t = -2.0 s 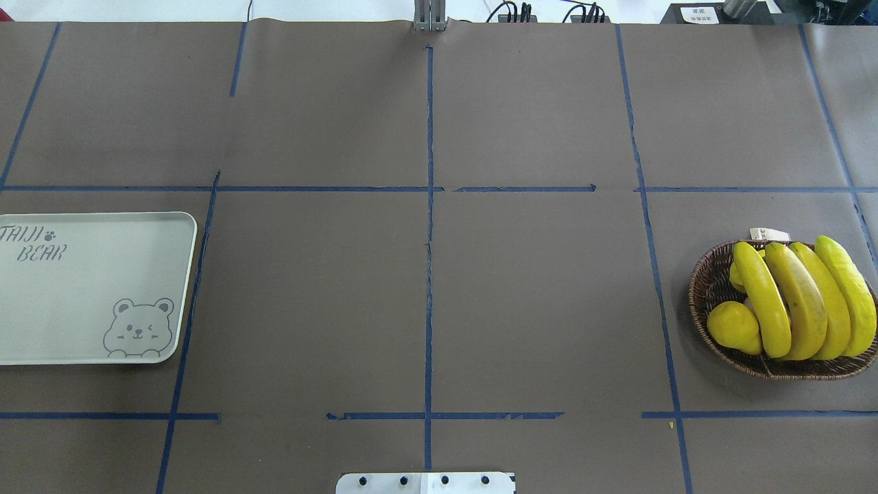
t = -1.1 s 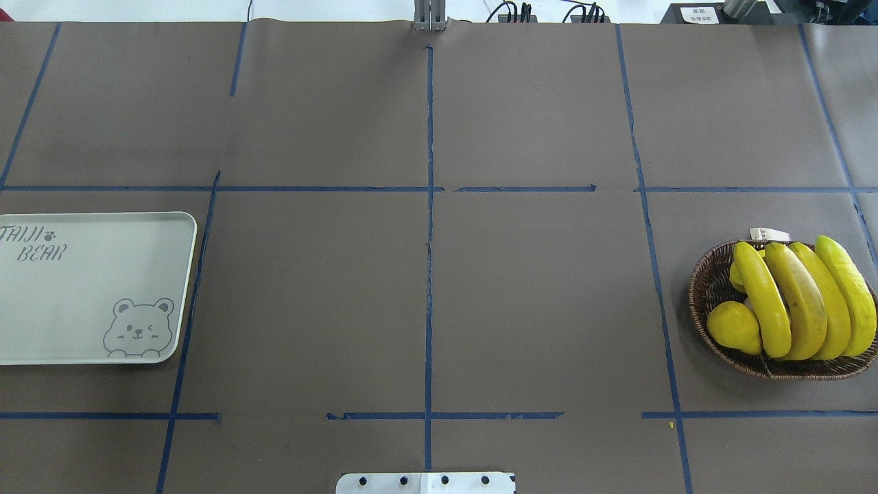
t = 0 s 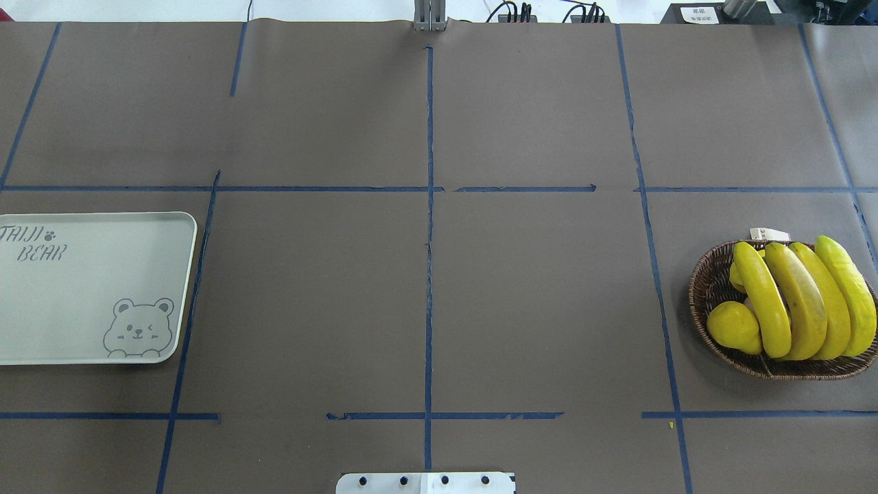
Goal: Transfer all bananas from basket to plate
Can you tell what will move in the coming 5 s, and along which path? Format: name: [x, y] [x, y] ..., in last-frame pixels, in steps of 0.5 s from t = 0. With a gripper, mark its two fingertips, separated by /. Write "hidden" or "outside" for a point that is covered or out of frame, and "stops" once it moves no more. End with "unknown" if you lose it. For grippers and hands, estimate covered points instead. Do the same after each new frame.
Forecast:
robot's right gripper: outside outside outside outside [861, 265]/outside [853, 290]/outside [857, 307]/outside [852, 314]/outside [853, 315]/outside [851, 316]/outside [844, 319]/[876, 312]

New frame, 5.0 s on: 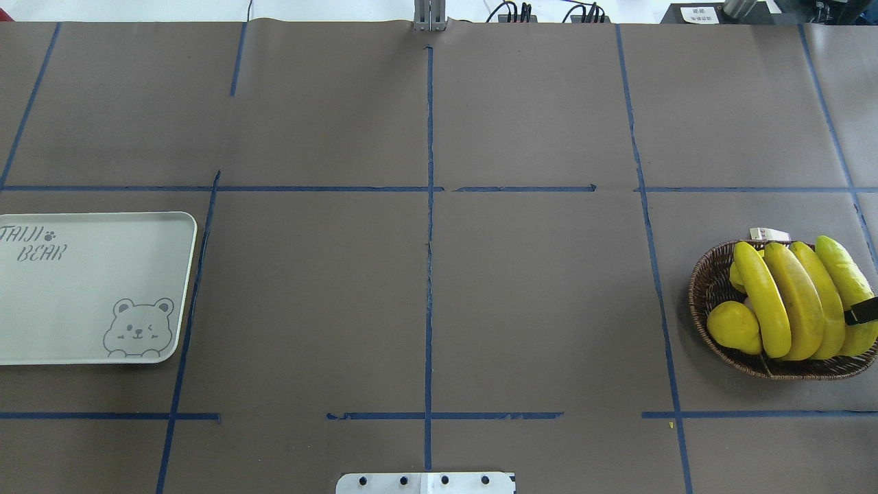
yellow banana: [852, 292] [854, 291] [870, 289] hidden [858, 203] [664, 149] [491, 216] [433, 250] [406, 256] [401, 257] [397, 259]
robot's left gripper: outside outside outside outside outside outside [70, 145]/[109, 125] [233, 151]/[268, 113] [320, 191]/[359, 149] [368, 230]/[410, 192] [389, 249]/[430, 214]
robot's right gripper: [844, 319]/[875, 312] [848, 319]/[867, 315] outside outside outside [635, 164]/[655, 167] [475, 240]/[497, 245] [414, 278]/[437, 282] [392, 280]/[416, 283] [386, 279]/[410, 282] [381, 283]/[406, 286]

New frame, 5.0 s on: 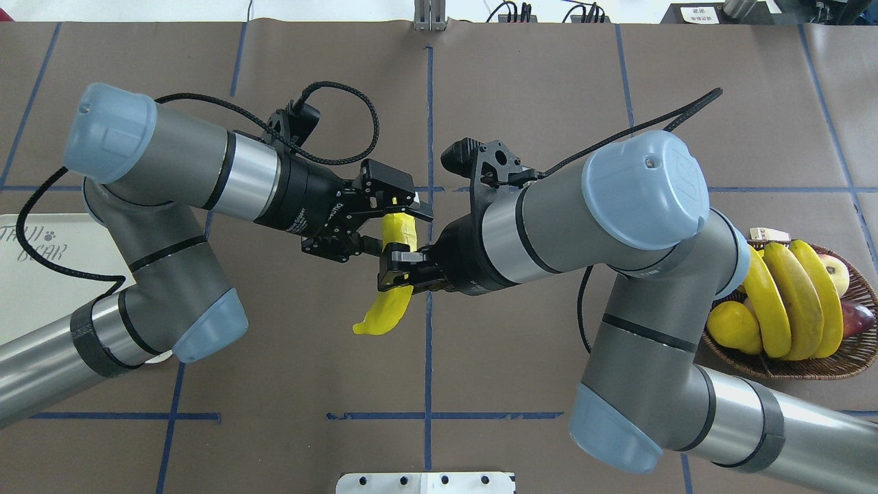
yellow banana: [397, 259] [394, 262] [389, 270] [319, 254] [248, 238] [134, 249] [36, 273] [15, 280] stops
robot's left gripper: [389, 250]/[430, 214] [404, 247]/[424, 231] [403, 248]/[419, 235] [390, 244]/[405, 232] [305, 204]/[319, 192] [125, 225]/[141, 219] [36, 254]/[55, 248] [14, 261]/[33, 256] [7, 264]/[34, 258] outside/[47, 249] [9, 230]/[57, 215]
robot's right gripper: [381, 284]/[405, 287] [378, 291]/[402, 293] [356, 291]/[409, 296] [374, 286]/[437, 294] [441, 248]/[499, 260] [519, 206]/[572, 224] [533, 198]/[585, 218] [534, 197]/[586, 216] [534, 195]/[586, 214] [564, 204]/[616, 222] [653, 233]/[707, 242]

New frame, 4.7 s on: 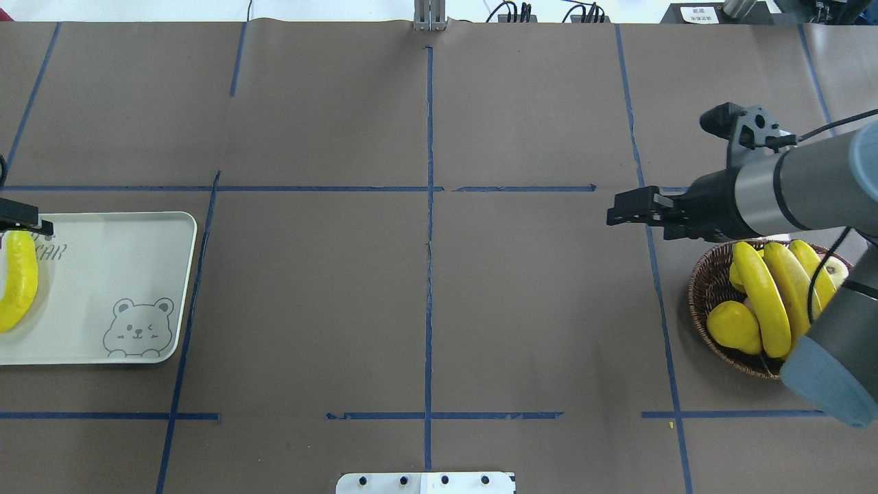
yellow banana: [766, 299] [766, 299] [766, 299] [766, 299] [766, 299] [766, 299] [766, 299] [766, 299] [768, 295] [771, 283] [743, 264]
robot's left gripper: outside/[48, 233] [20, 219]/[68, 200] [31, 215]/[78, 195] [72, 222]/[118, 199] [76, 223]/[122, 201] stops
robot's right gripper: [606, 218]/[658, 231] [672, 252]/[728, 258] [698, 285]/[763, 274] [709, 294]/[767, 279] [720, 301]/[765, 290] [735, 311]/[779, 302] [743, 316]/[785, 307] [747, 316]/[786, 308] [758, 310]/[784, 305] [762, 294]/[789, 292] [739, 269]/[765, 269]

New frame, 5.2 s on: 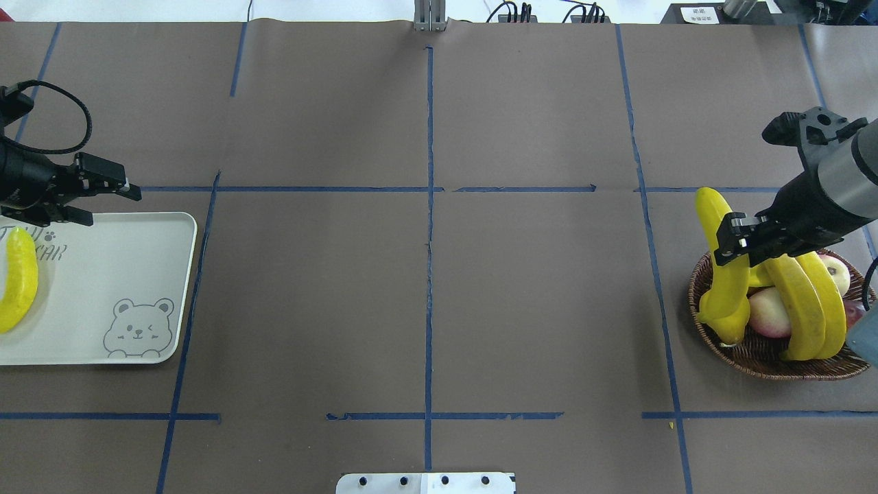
yellow banana: [724, 257] [672, 242] [594, 225] [528, 226] [481, 248] [456, 262] [456, 265] [457, 268] [409, 270] [301, 268] [194, 267]
robot's left gripper: [92, 219]/[137, 197] [156, 214]/[200, 189] [282, 198]/[325, 163] [378, 217]/[421, 175] [408, 220]/[452, 175] [434, 242]/[479, 199] [441, 248]/[482, 209] [453, 239]/[472, 222] [447, 234]/[466, 217] [364, 212]/[380, 196] [206, 233]/[224, 222]
robot's right gripper: [718, 260]/[743, 262] [665, 246]/[689, 247] [581, 231]/[603, 230] [523, 229]/[543, 230] [477, 258]/[498, 260] [449, 268]/[470, 269] [448, 267]/[470, 269] [446, 265]/[479, 269] [444, 262]/[497, 268] [482, 262]/[532, 269] [531, 234]/[579, 246]

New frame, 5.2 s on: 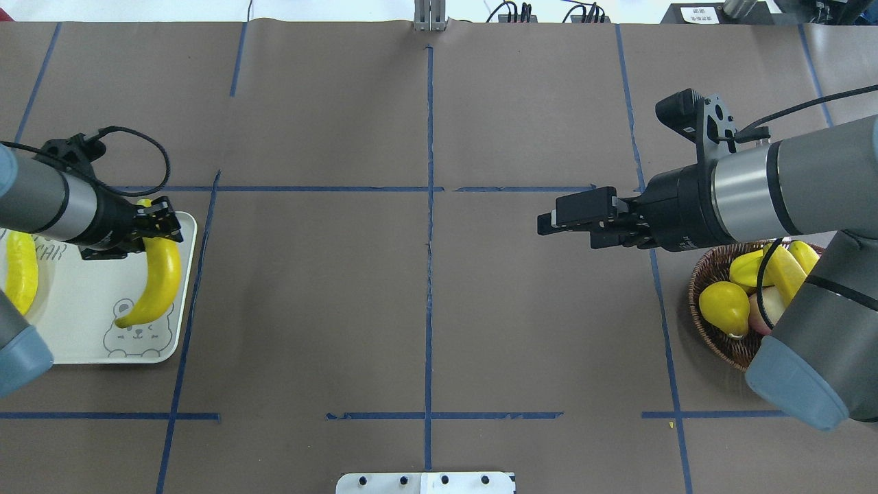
yellow banana: [158, 266] [95, 284] [68, 284] [57, 282] stops
robot's left gripper: [160, 247]/[180, 237] [95, 271]/[117, 263] [65, 266]/[87, 259] [53, 263]/[75, 257] [35, 262]/[85, 252] [57, 232]/[113, 219] [125, 208]/[177, 187] [180, 220]/[230, 195] [195, 225]/[244, 201] stops
robot's right gripper: [540, 226]/[588, 239] [548, 218]/[596, 232] [549, 219]/[596, 233] [547, 219]/[595, 233] [548, 219]/[596, 232] [594, 192]/[642, 211] [720, 204]/[771, 212] [786, 259]/[841, 254] [775, 298]/[829, 289] [778, 308]/[825, 300] [780, 313]/[824, 305]

